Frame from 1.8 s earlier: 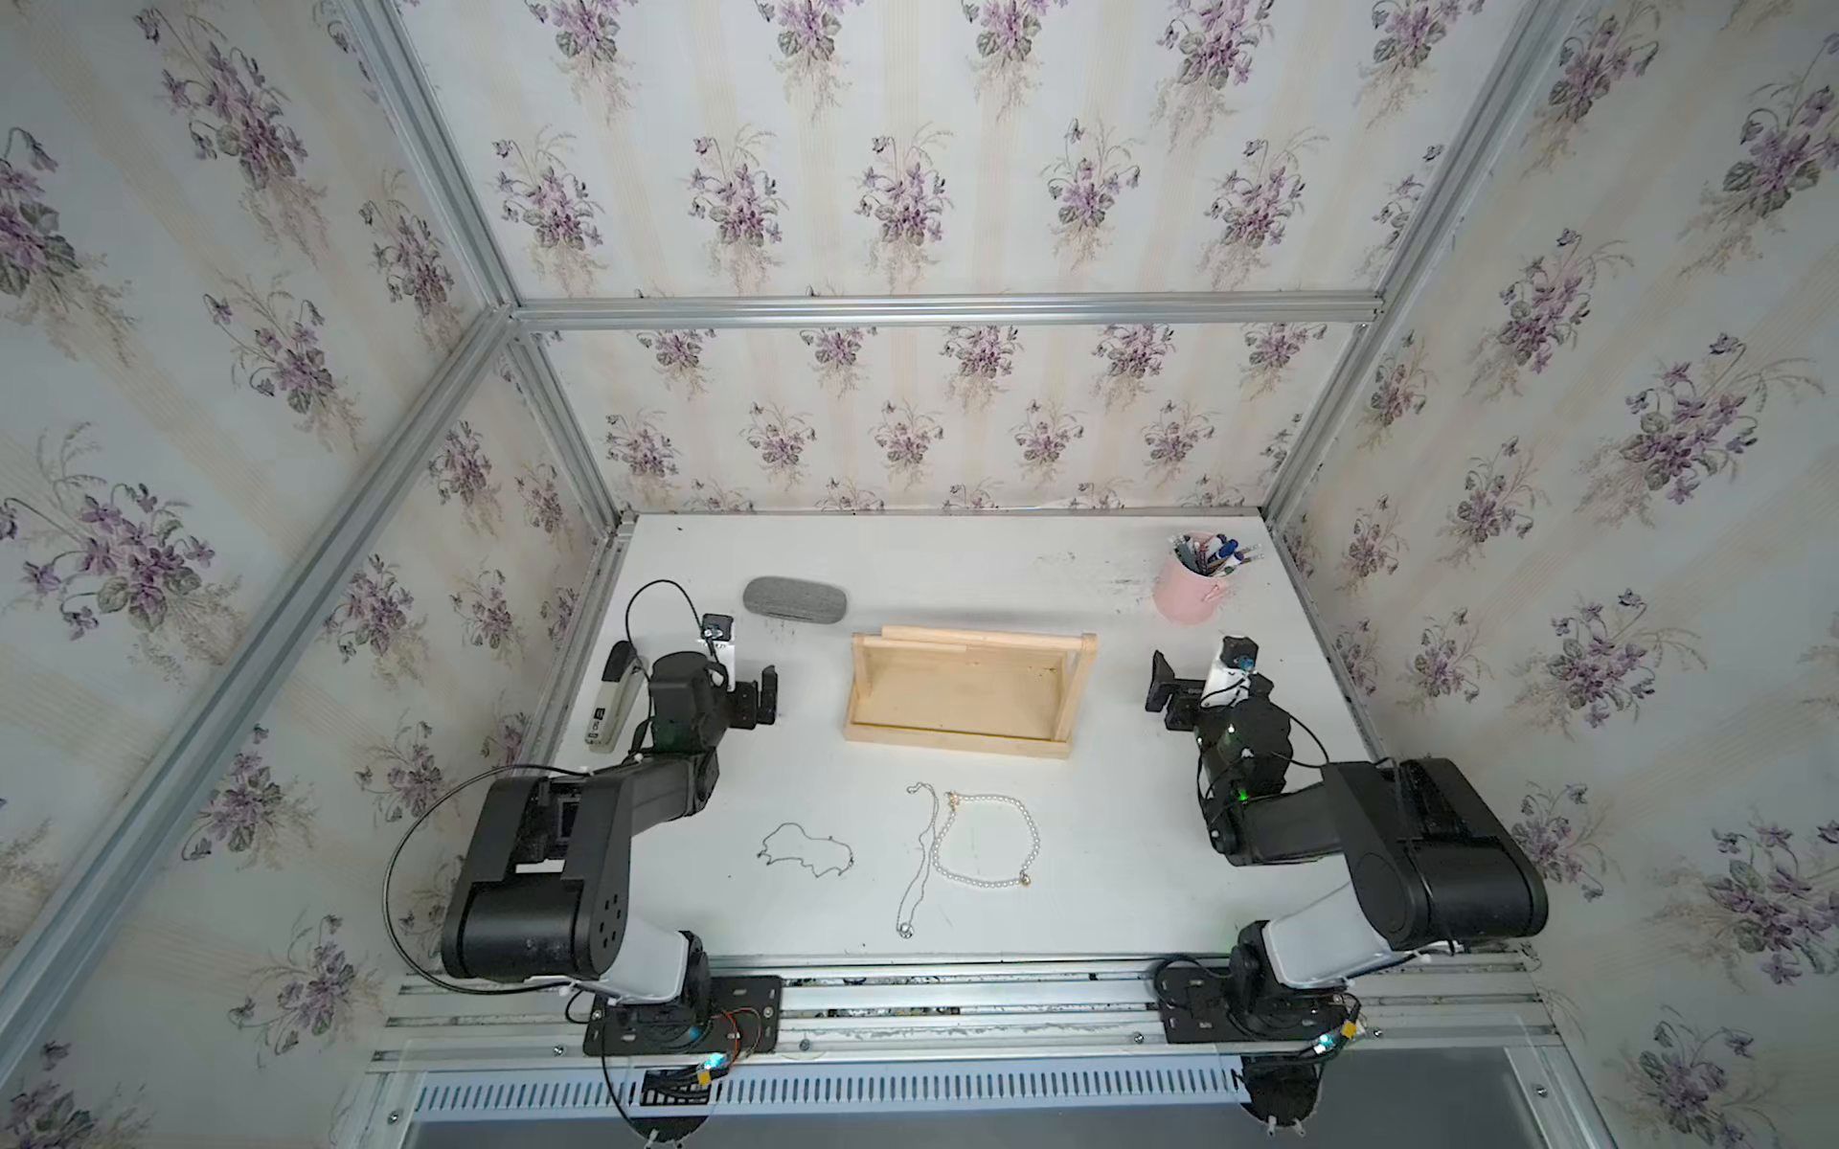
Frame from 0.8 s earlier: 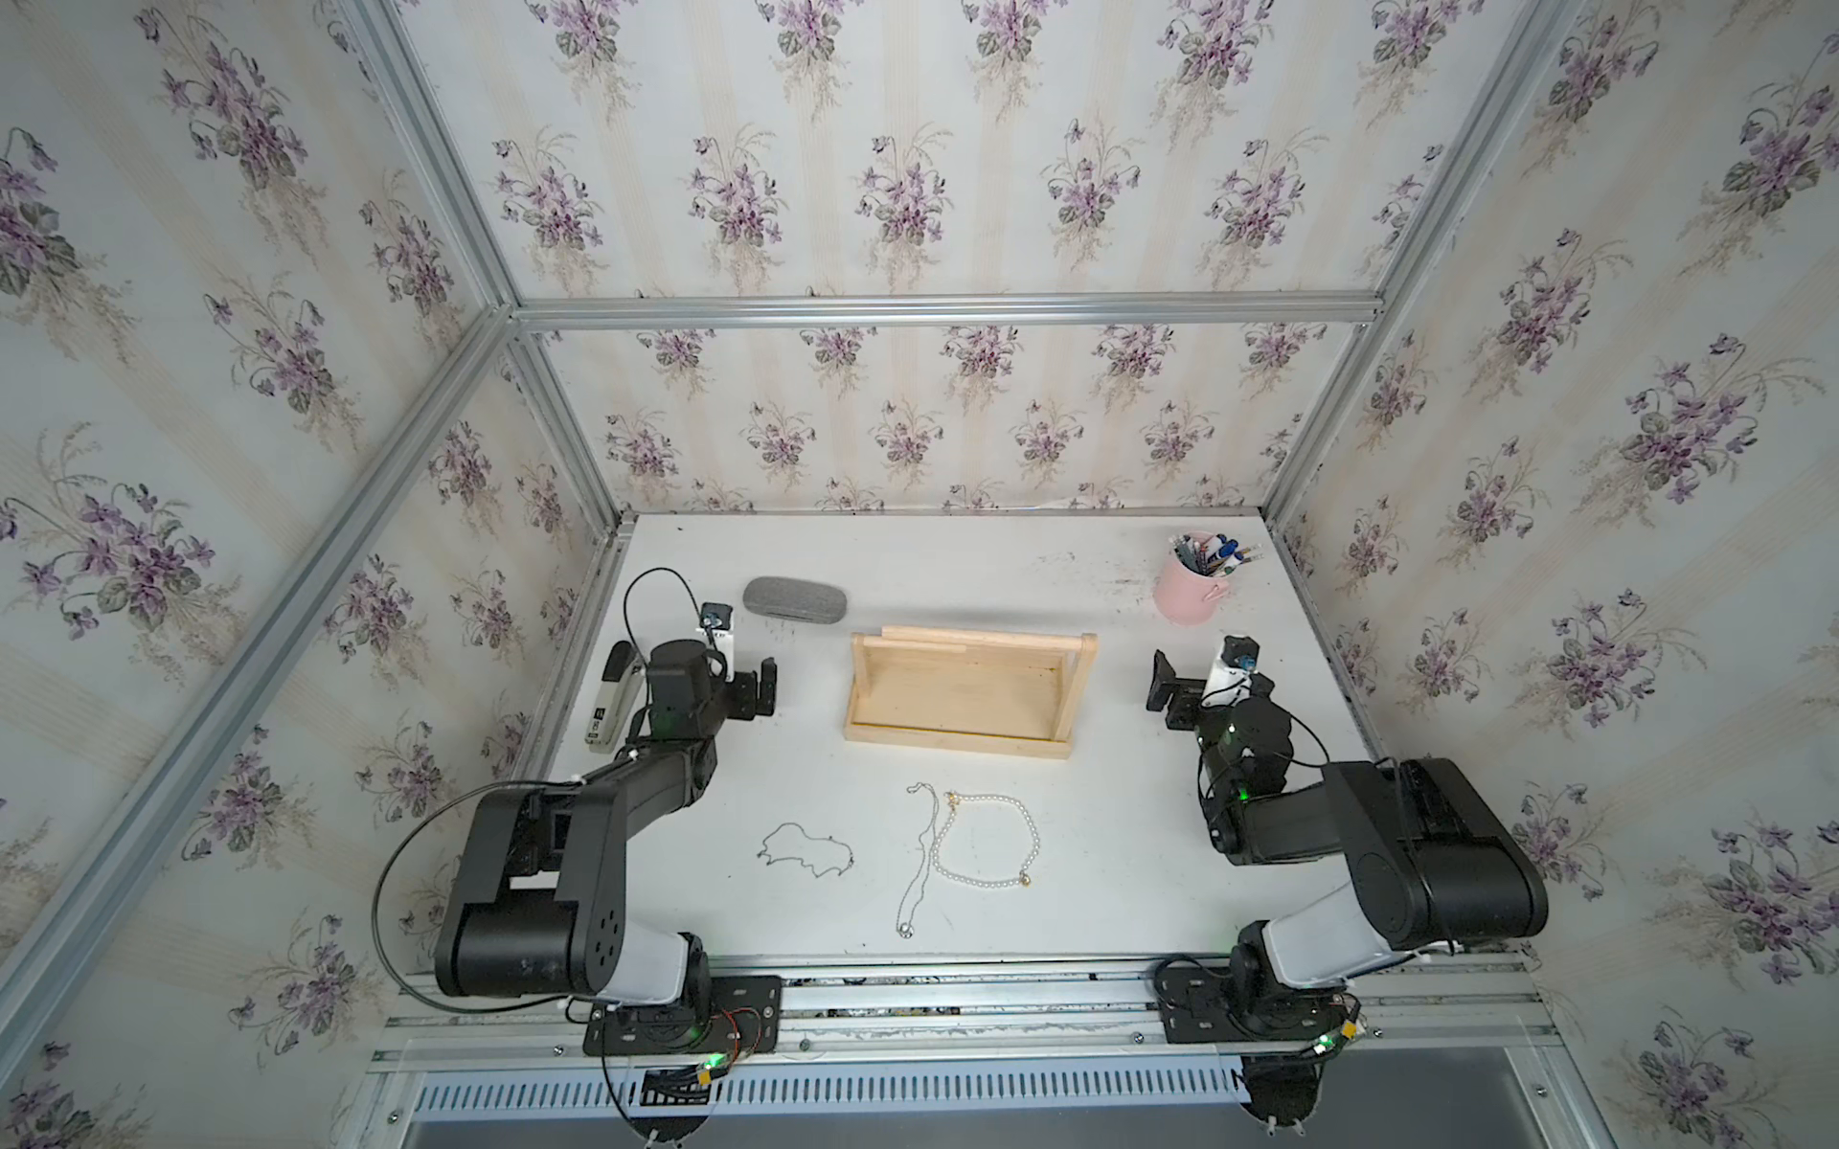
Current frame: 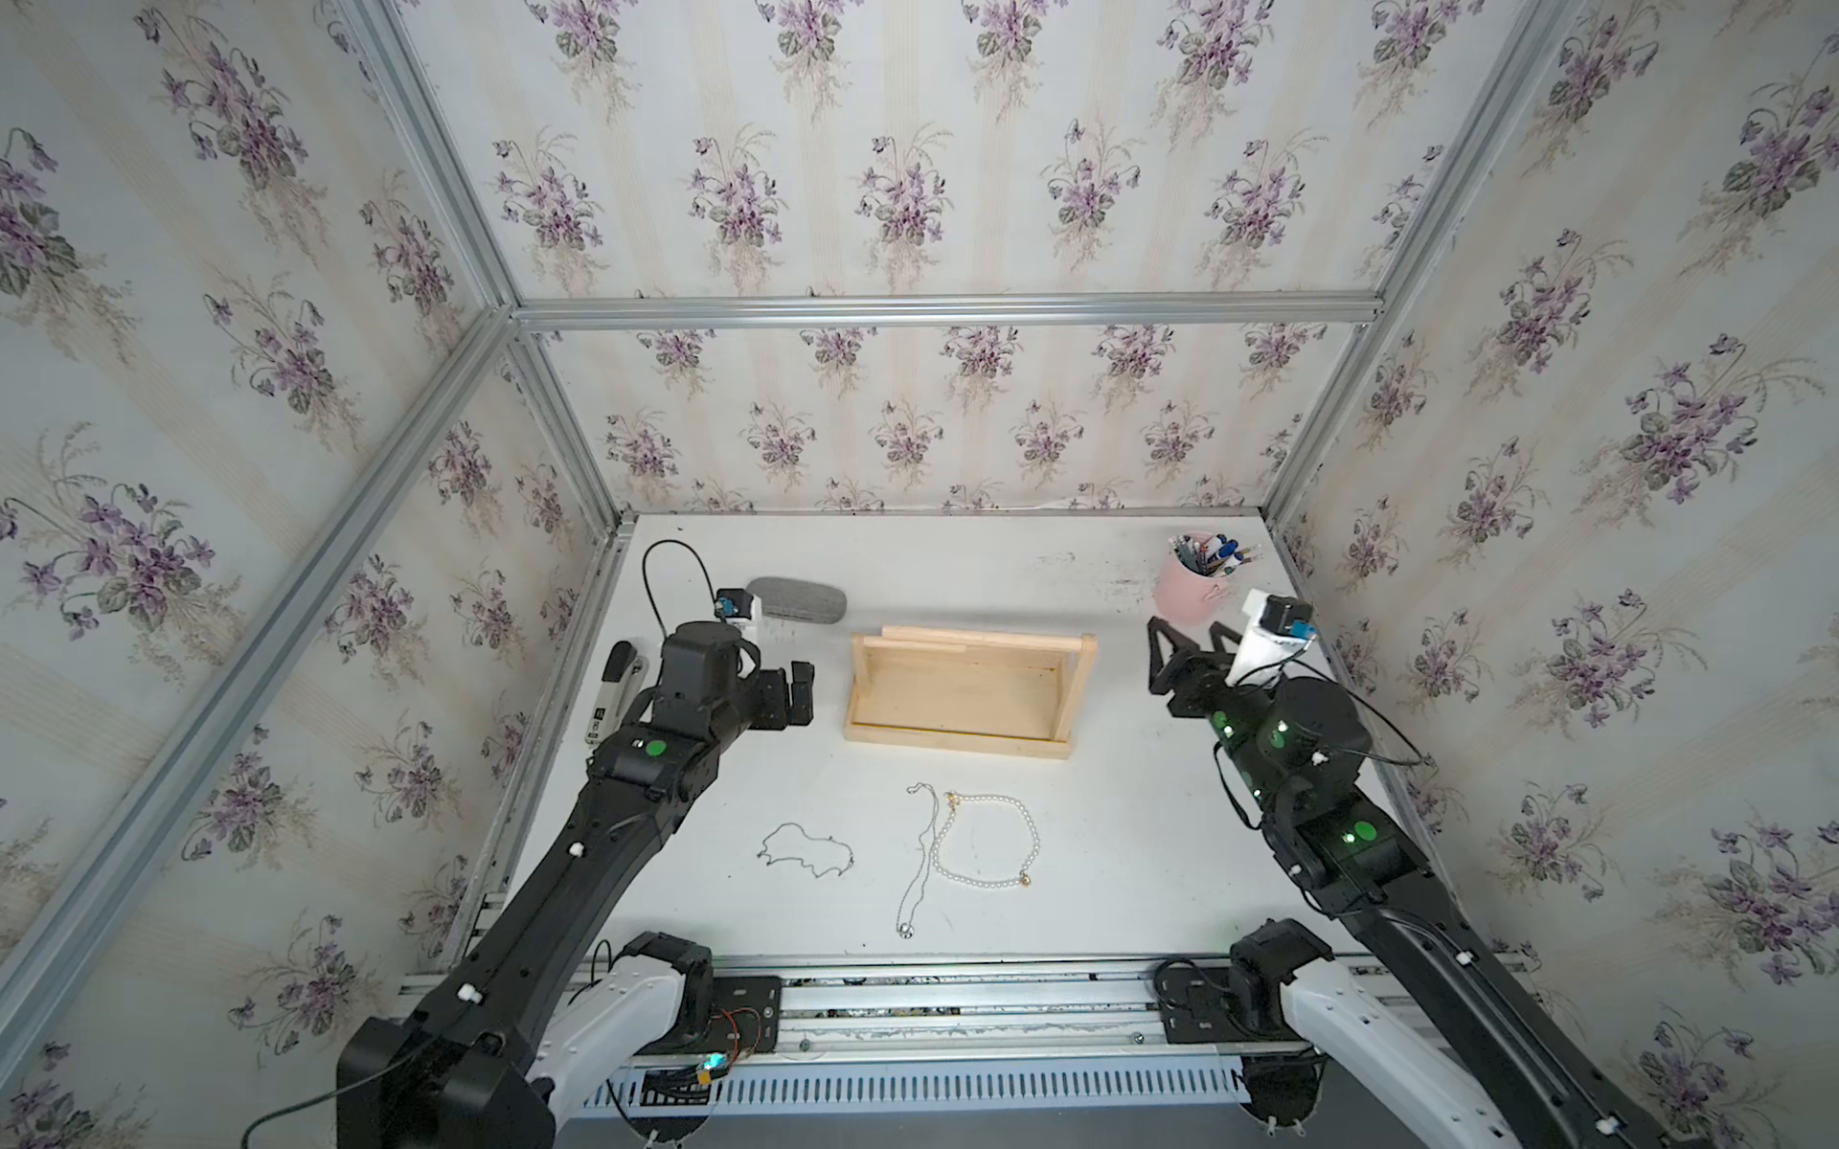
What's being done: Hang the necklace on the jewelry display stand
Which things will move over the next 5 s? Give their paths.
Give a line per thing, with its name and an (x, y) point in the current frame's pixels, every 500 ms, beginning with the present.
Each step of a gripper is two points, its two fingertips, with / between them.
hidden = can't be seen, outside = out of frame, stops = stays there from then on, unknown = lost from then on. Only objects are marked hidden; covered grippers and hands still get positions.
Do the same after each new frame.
white pearl necklace: (986, 839) (986, 839) hidden hidden hidden hidden (983, 787) (976, 778) (982, 762) stops
robot's left gripper: (736, 670)/(810, 671) (740, 720)/(812, 719) (739, 731)/(811, 731) (739, 728)/(811, 727) (739, 717)/(811, 720) (782, 695)/(846, 715) (928, 727)/(951, 799) (959, 750)/(968, 785) (954, 732)/(963, 759) (972, 703)/(983, 737) (978, 696)/(988, 724)
robot's right gripper: (1149, 622)/(1205, 627) (931, 875)/(971, 844) (923, 900)/(945, 880) (938, 886)/(954, 868) (954, 868)/(955, 866) (971, 801)/(973, 799) (984, 737)/(986, 735) (975, 730)/(977, 727) (980, 713)/(982, 710) stops

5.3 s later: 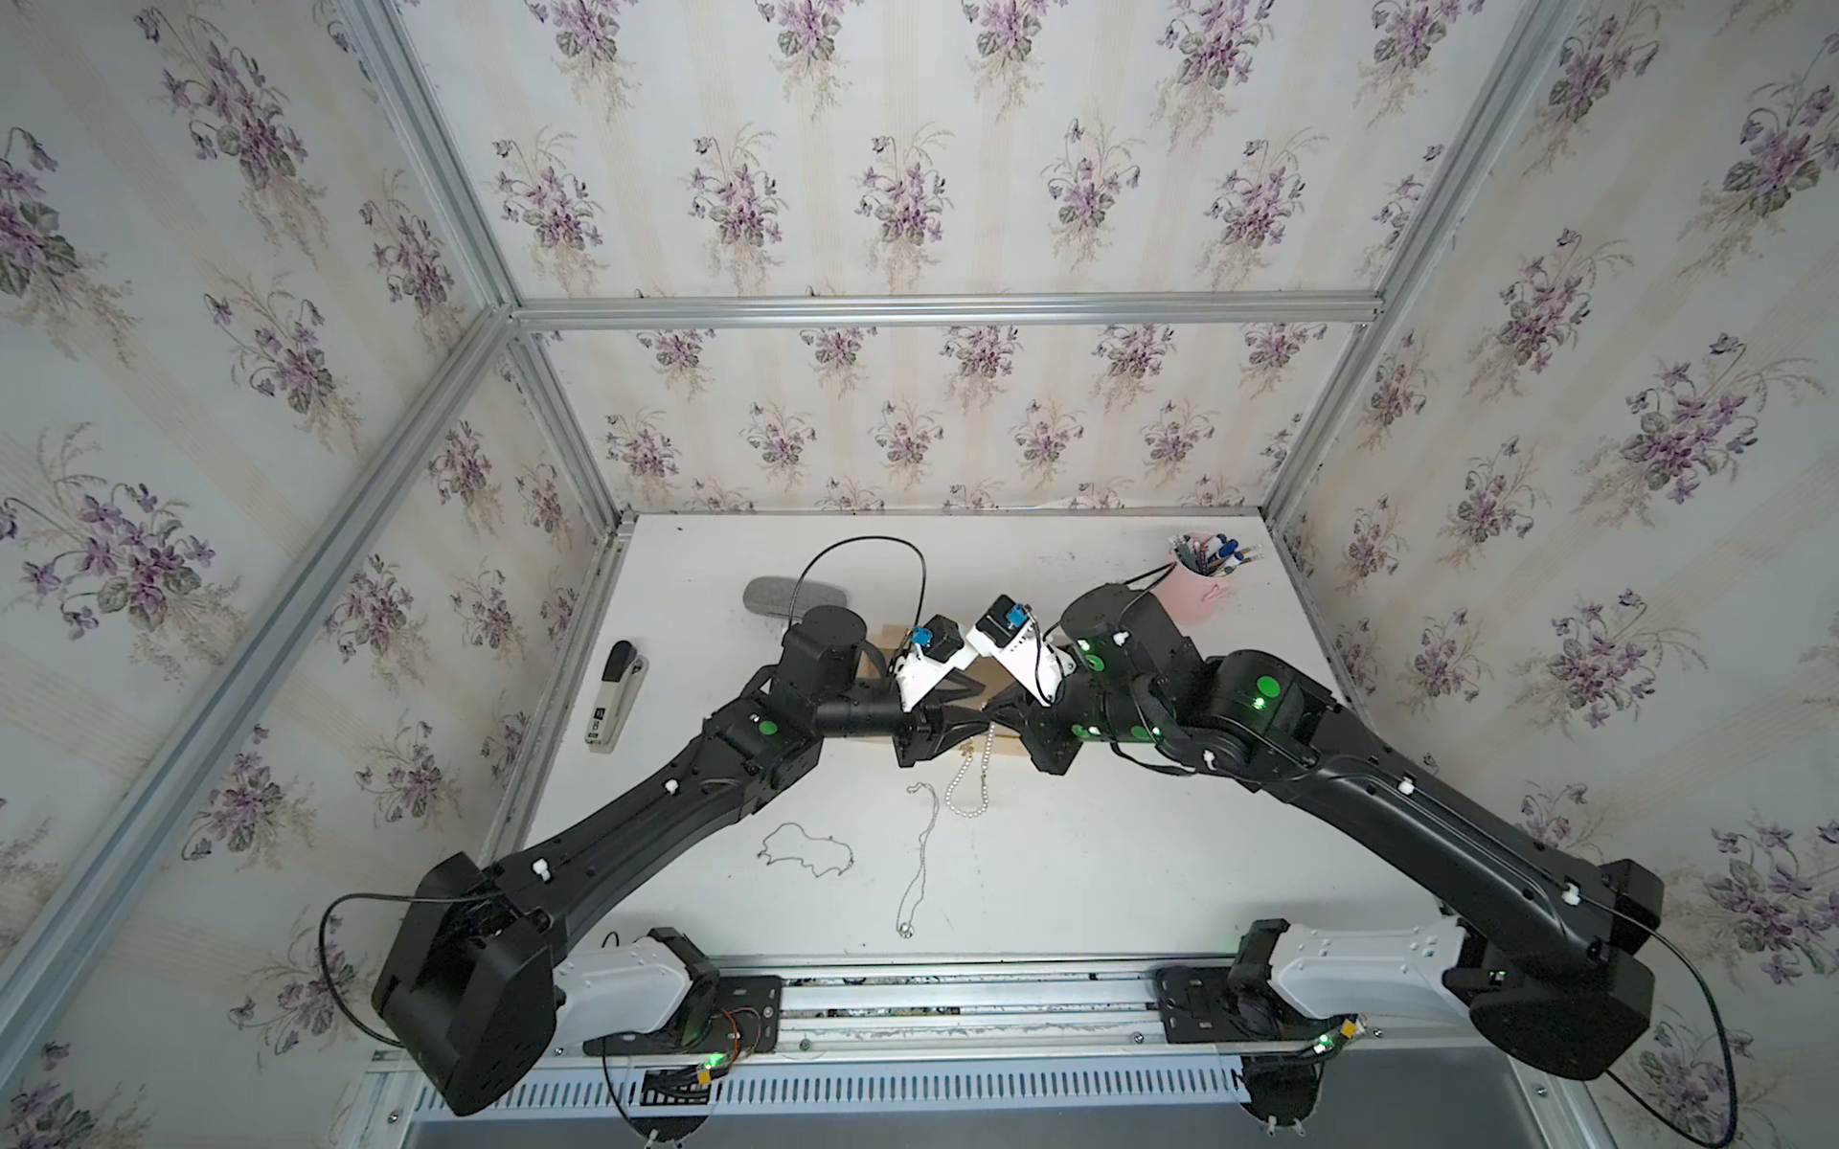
white pearl necklace: (971, 770) (980, 750) (954, 730) (928, 710) (879, 741) (851, 695) (876, 664) (893, 664) (896, 658) (900, 663) (909, 670)
robot's left gripper: (985, 692)/(996, 722) (996, 698)/(1002, 715) (986, 705)/(988, 710) (938, 682)/(942, 686) (881, 685)/(886, 687) (859, 643)/(864, 645) (889, 621)/(893, 622) (902, 616)/(906, 617) (908, 593)/(912, 593) (905, 611)/(909, 612) (917, 610)/(921, 610)
robot's right gripper: (988, 711)/(990, 708) (986, 704)/(988, 701) (985, 695)/(987, 693) (964, 682)/(994, 652) (983, 665)/(1021, 634) (1039, 653)/(1085, 629) (1074, 683)/(1119, 669) (1059, 678)/(1079, 673) (1062, 648)/(1093, 646) (1090, 650)/(1142, 652) (1094, 633)/(1143, 633)

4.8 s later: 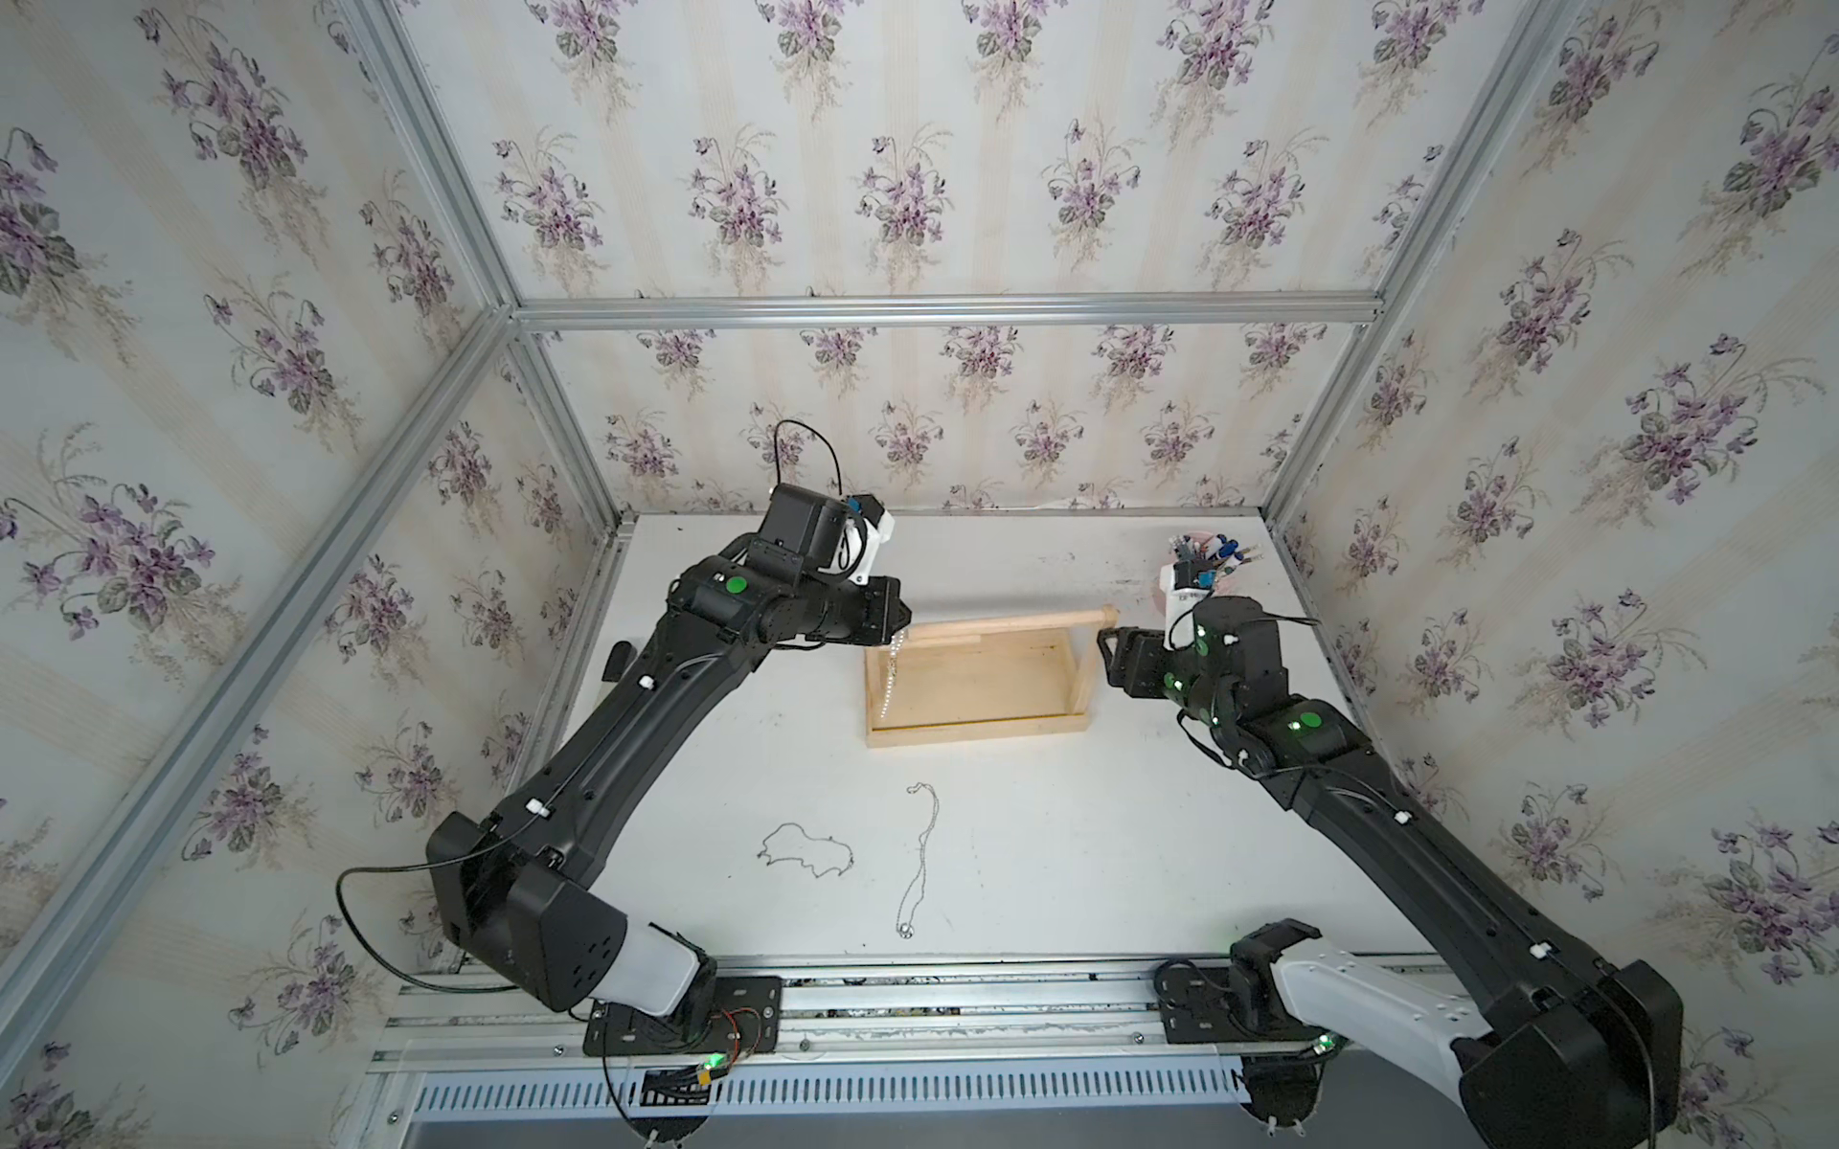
white pearl necklace: (888, 675) (941, 662) (990, 654) (1028, 664) (1057, 671) stops
robot's left gripper: (905, 616)/(910, 616) (941, 605)/(946, 605) (1011, 601)/(1016, 601) (1079, 598)/(1084, 598) (1075, 597)/(1099, 599) (1078, 587)/(1103, 590) (995, 573)/(1030, 584) (780, 723)/(820, 728) (767, 780)/(807, 782) stops
robot's right gripper: (1100, 636)/(1149, 639) (1103, 635)/(1152, 634) (1126, 641)/(1175, 645) (1142, 643)/(1191, 649) (1142, 648)/(1191, 653) (1133, 650)/(1181, 653) (1117, 649)/(1153, 646) (949, 791)/(976, 767) (912, 868)/(942, 851) (917, 886)/(937, 874) (921, 883)/(938, 872)

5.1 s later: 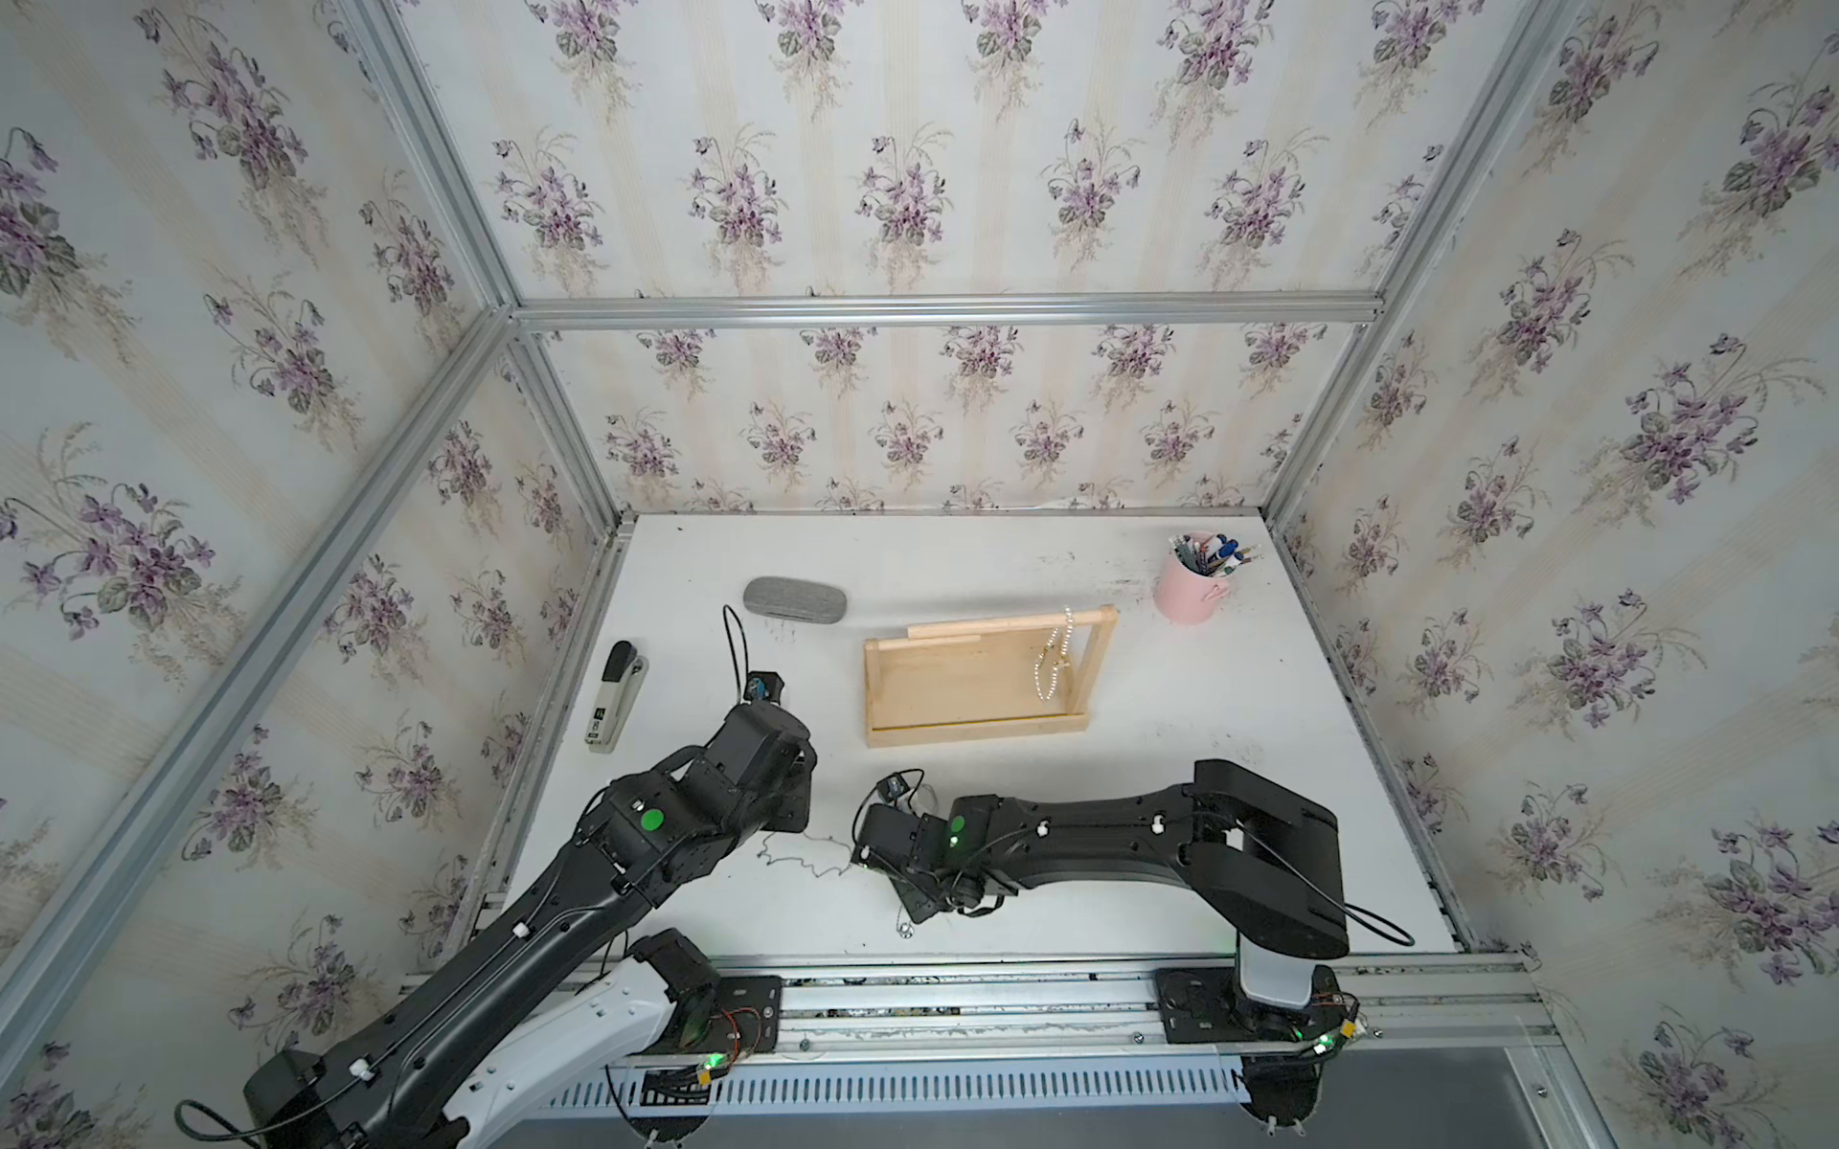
robot's left gripper: (766, 772)/(807, 775) (765, 768)/(806, 771) (769, 768)/(811, 773) (778, 775)/(822, 781) (777, 770)/(822, 777) (775, 768)/(819, 774) (839, 805)/(877, 822) (911, 833)/(929, 843) (909, 839)/(932, 851) (922, 836)/(922, 836) (924, 804)/(924, 804)
robot's right gripper: (919, 881)/(937, 869) (939, 882)/(941, 881) (959, 826)/(962, 825) (925, 820)/(951, 807) (936, 827)/(954, 817) (953, 823)/(955, 821) (987, 766)/(989, 765) (1053, 758)/(1056, 758) (1045, 773)/(1050, 772) stops

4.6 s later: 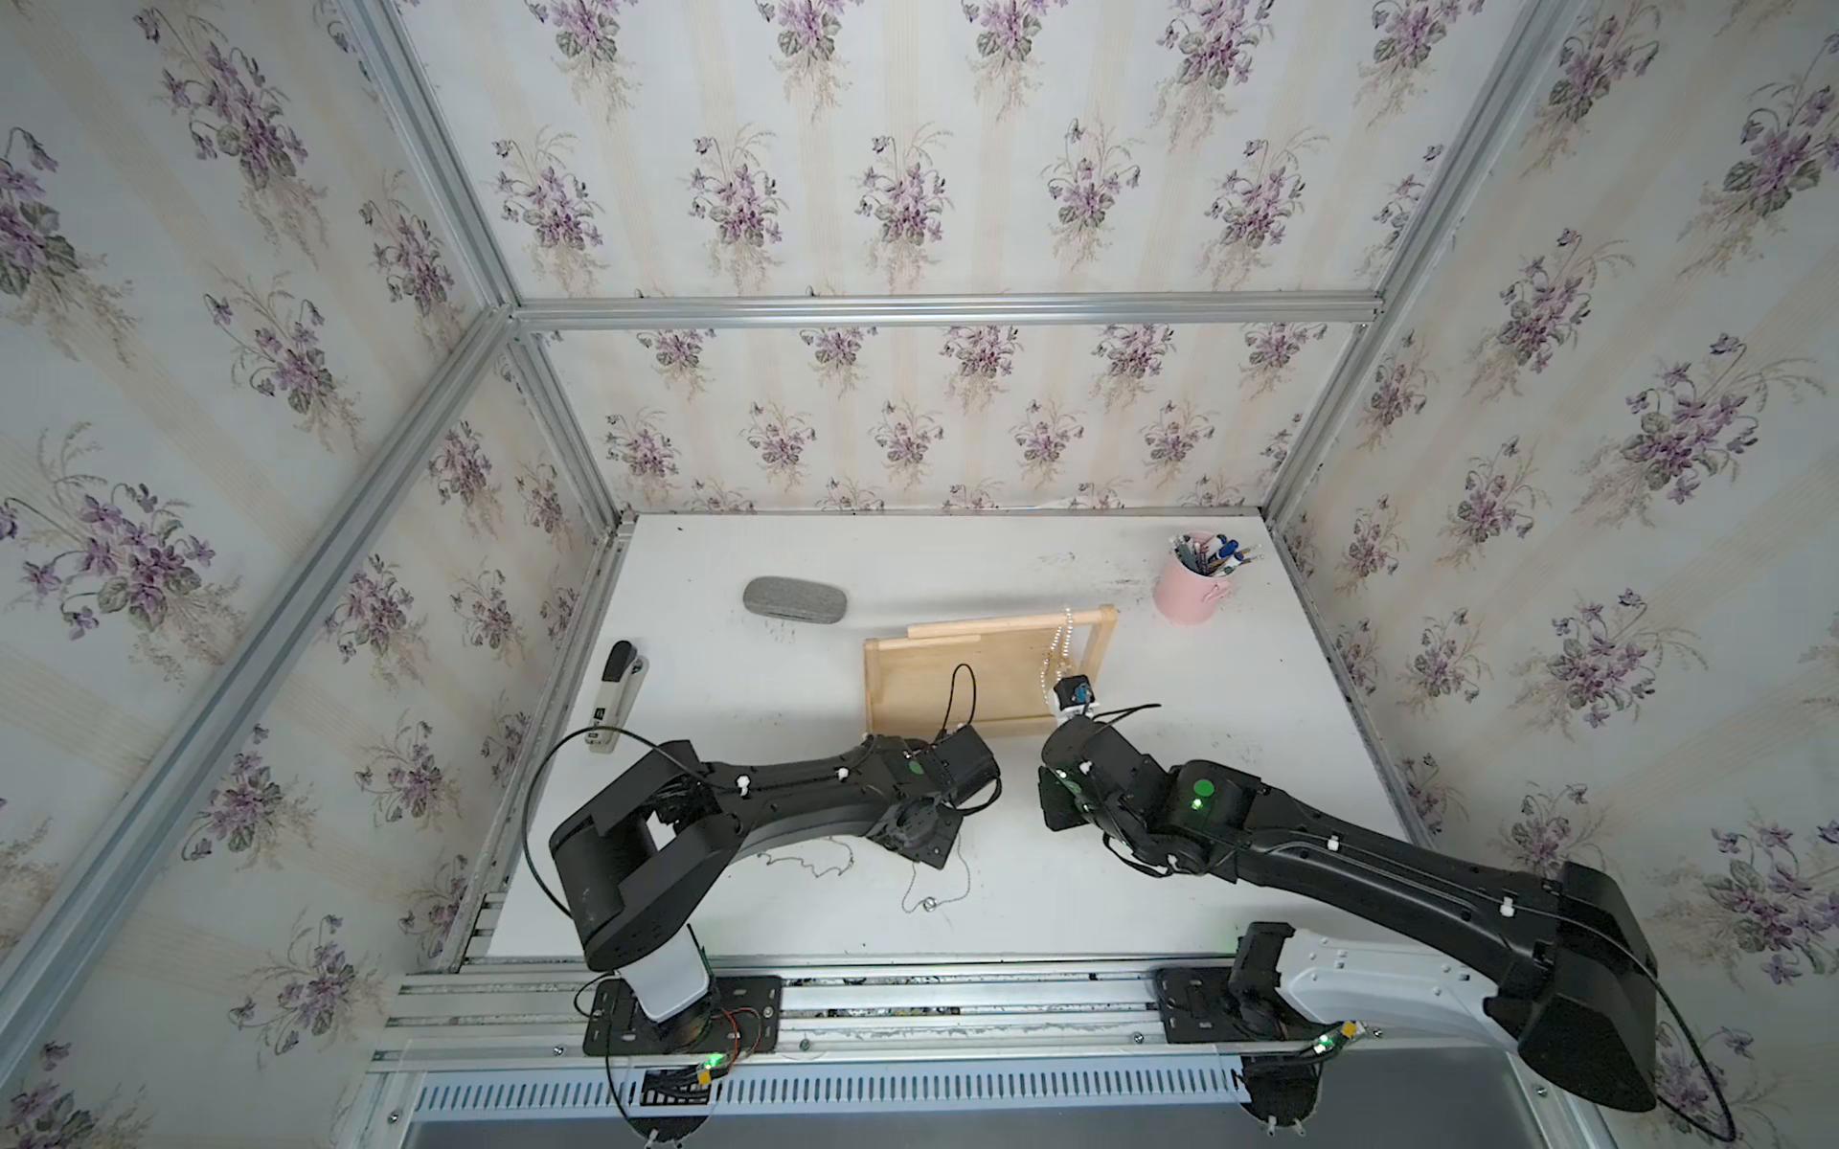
thin chain necklace with pendant: (937, 865) (937, 865) (937, 865) (937, 865) (941, 859) (943, 846) (935, 834) (927, 829) (928, 824) (934, 816) (931, 740)
robot's left gripper: (916, 837)/(917, 838) (921, 798)/(922, 798) (911, 826)/(929, 835) (911, 838)/(916, 840) (920, 805)/(921, 805) (915, 775)/(916, 775) (914, 780)/(914, 780) (913, 779)/(913, 779) (913, 779)/(913, 779) (903, 783)/(903, 783) (900, 757)/(924, 777)
robot's right gripper: (1049, 769)/(1054, 767) (1049, 779)/(1055, 778) (1035, 792)/(1045, 789) (1033, 793)/(1043, 789) (1038, 787)/(1048, 784) (1004, 802)/(1030, 789) (940, 819)/(960, 795) (918, 817)/(937, 793) (895, 813)/(916, 786) (930, 740)/(931, 738) (929, 641)/(930, 640)

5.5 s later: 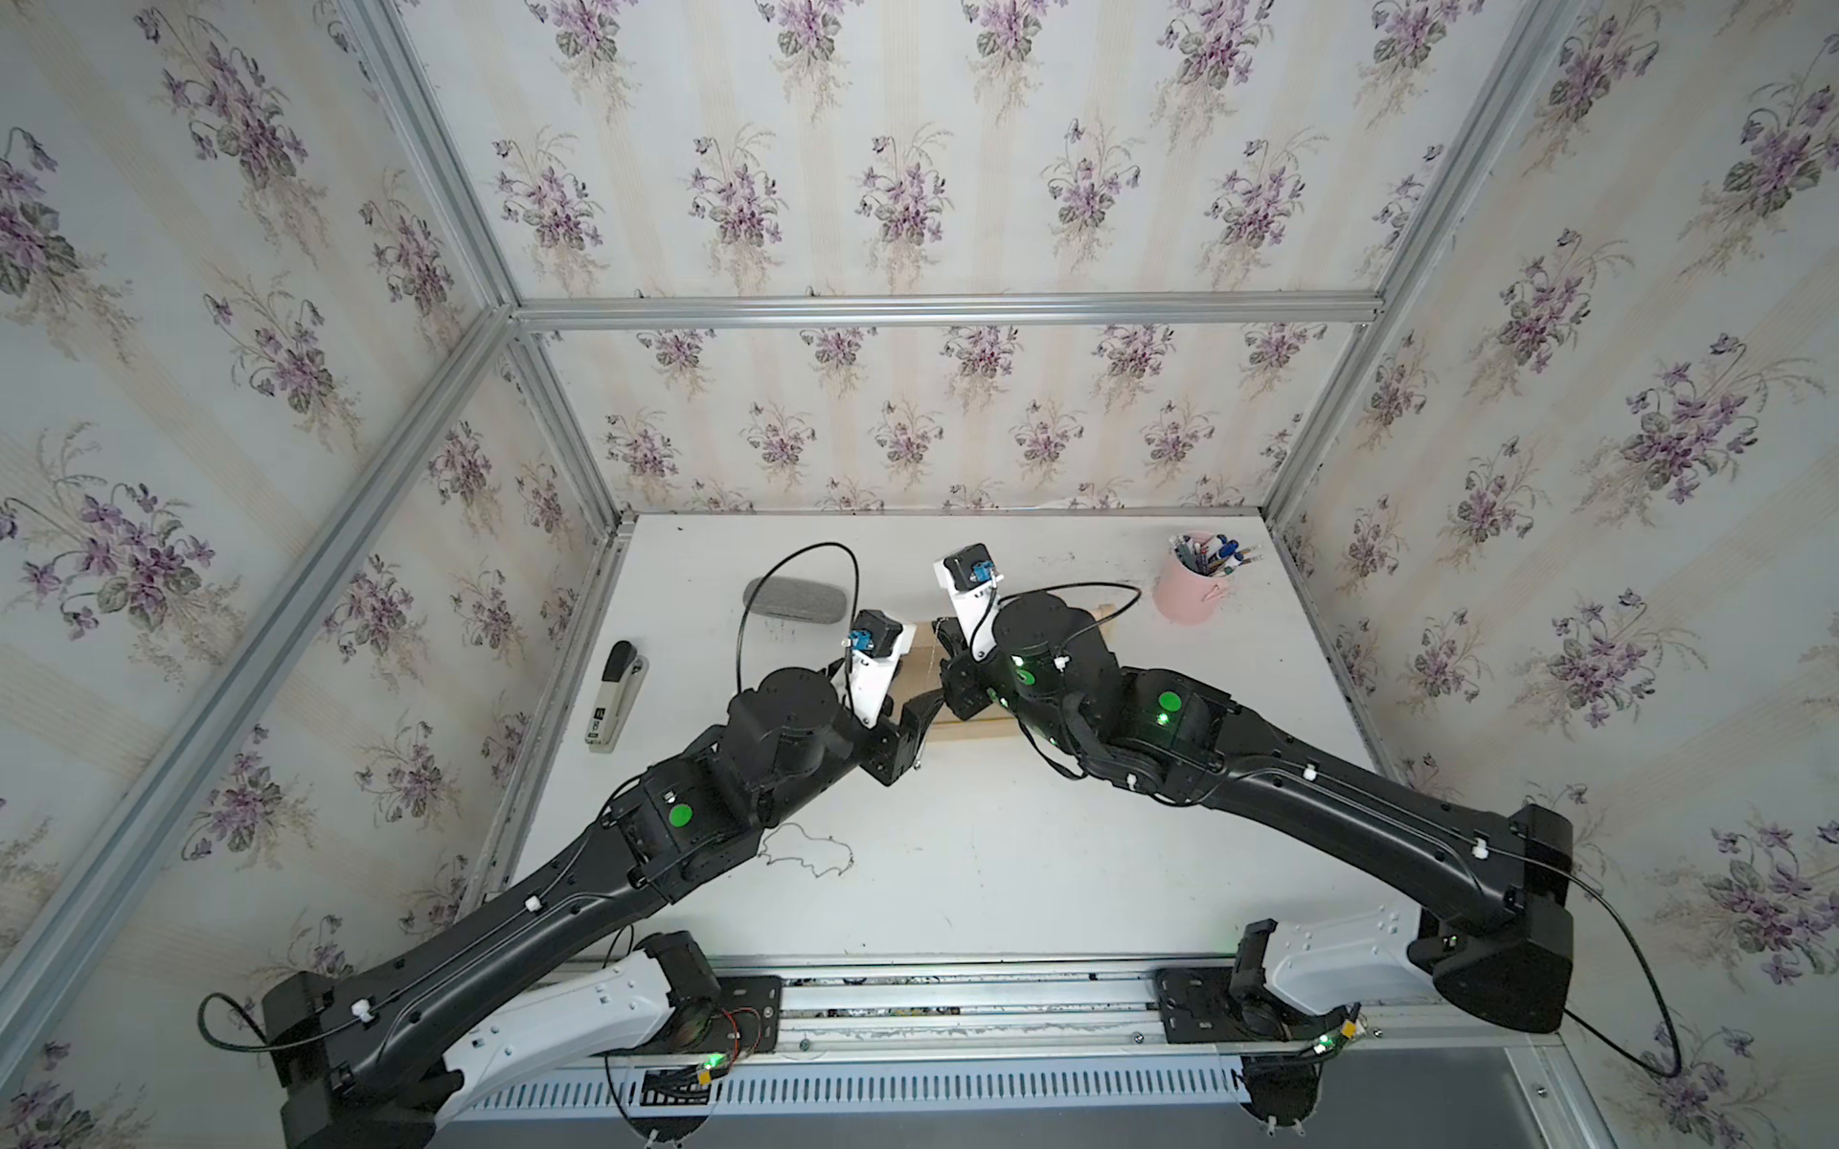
thin chain necklace with pendant: (922, 724) (929, 706) (933, 699) (923, 669) (898, 686) (886, 678) (896, 656) (931, 645) (975, 652) (1007, 650) (1020, 646)
robot's left gripper: (904, 666)/(943, 693) (924, 637)/(945, 648) (943, 620)/(953, 625) (934, 599)/(935, 600) (911, 623)/(912, 623) (898, 634)/(899, 635) (897, 633)/(898, 634) (927, 629)/(928, 629) (995, 648)/(996, 648) (1018, 661)/(1019, 661) (1027, 646)/(1028, 646)
robot's right gripper: (935, 627)/(937, 625) (935, 628)/(937, 627) (943, 621)/(945, 620) (952, 600)/(954, 599) (923, 589)/(924, 588) (879, 591)/(882, 588) (872, 563)/(875, 560) (909, 558)/(911, 556) (963, 570)/(966, 568) (1002, 591)/(1024, 580) (1005, 586)/(1047, 566)

